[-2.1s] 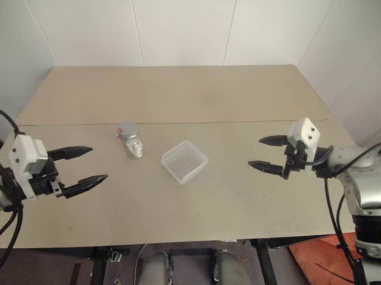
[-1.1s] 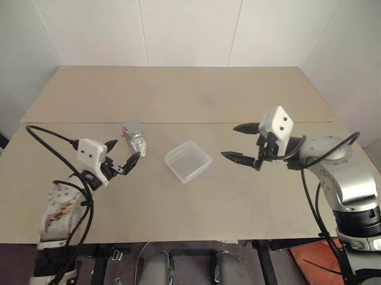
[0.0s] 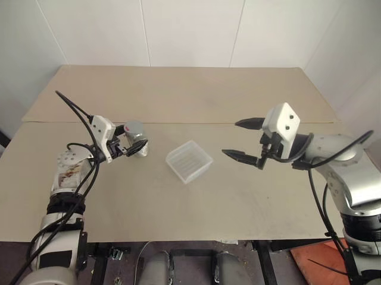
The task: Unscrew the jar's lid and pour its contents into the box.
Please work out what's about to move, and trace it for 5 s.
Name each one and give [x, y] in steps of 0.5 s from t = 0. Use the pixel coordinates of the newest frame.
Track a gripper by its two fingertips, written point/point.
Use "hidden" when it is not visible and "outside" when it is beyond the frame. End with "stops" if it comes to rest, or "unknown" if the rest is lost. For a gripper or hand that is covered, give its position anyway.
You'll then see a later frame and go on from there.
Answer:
silver jar: [138, 140] [147, 143] [159, 146] [166, 146] [164, 150] [165, 157] [163, 151] [161, 148] [158, 148] [162, 148] [164, 147]
gray lid with red mark: [135, 127] [144, 128] [156, 130] [163, 128] [161, 132] [162, 139] [161, 133] [158, 130] [155, 130] [159, 130] [161, 128]
left gripper: [131, 125]/[148, 140] [144, 127]/[157, 142] [160, 130]/[169, 147] [169, 130]/[176, 149] [168, 133]/[174, 153] [171, 140]/[175, 162] [169, 135]/[173, 154] [167, 132]/[170, 151] [165, 132]/[169, 151] [168, 131]/[173, 150] [169, 130]/[174, 149]
right gripper: [235, 124]/[221, 150] [211, 119]/[198, 146] [180, 114]/[167, 142] [158, 115]/[147, 142] [152, 120]/[149, 146] [155, 122]/[163, 155] [157, 112]/[147, 142] [157, 111]/[144, 139] [180, 103]/[167, 129] [169, 101]/[156, 129] [158, 105]/[144, 135]

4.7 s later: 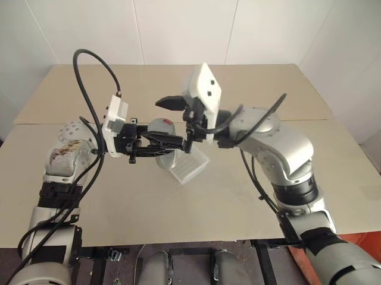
silver jar: [164, 147] [163, 146] [161, 146] [160, 146] [161, 146] [161, 146] [160, 146] [160, 147] [159, 147] [156, 135] [153, 123]
gray lid with red mark: [161, 129] [160, 128] [158, 128] [158, 128] [158, 128] [158, 127] [157, 128] [157, 129] [156, 126] [183, 142] [210, 157]
left gripper: [170, 131]/[174, 150] [168, 130]/[173, 148] [167, 130]/[172, 148] [166, 129]/[172, 148] [166, 129]/[172, 148] [166, 129]/[171, 148] [166, 129]/[170, 149] [166, 131]/[170, 150] [166, 131]/[170, 150] [162, 120]/[167, 139] [159, 109]/[164, 128]
right gripper: [155, 104]/[141, 134] [160, 106]/[146, 135] [175, 101]/[161, 128] [178, 100]/[164, 127] [168, 106]/[154, 134] [162, 112]/[149, 140] [166, 114]/[155, 144] [159, 115]/[149, 145] [154, 116]/[147, 135] [181, 128]/[172, 147] [208, 139]/[197, 159]

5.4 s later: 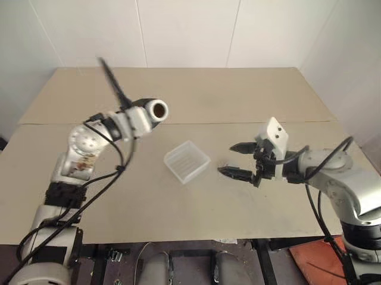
silver jar: [151, 113] [163, 107] [160, 98] [157, 98] [153, 108] [176, 114] [182, 117] [159, 99] [146, 116] [140, 135] [138, 142]
left gripper: [156, 100]/[162, 119] [160, 104]/[172, 104] [158, 91]/[168, 102] [155, 89]/[164, 101] [150, 104]/[159, 101] [179, 115]/[189, 115] [184, 117]/[193, 120] [158, 97]/[166, 91] [139, 113]/[156, 127] [129, 137]/[149, 150] [121, 151]/[143, 165]
right gripper: [229, 148]/[217, 169] [222, 148]/[212, 171] [220, 142]/[209, 165] [220, 138]/[208, 160] [222, 138]/[209, 159] [224, 133]/[211, 155] [226, 129]/[212, 151] [226, 129]/[212, 152] [227, 133]/[214, 155] [228, 139]/[216, 160] [232, 142]/[220, 163]

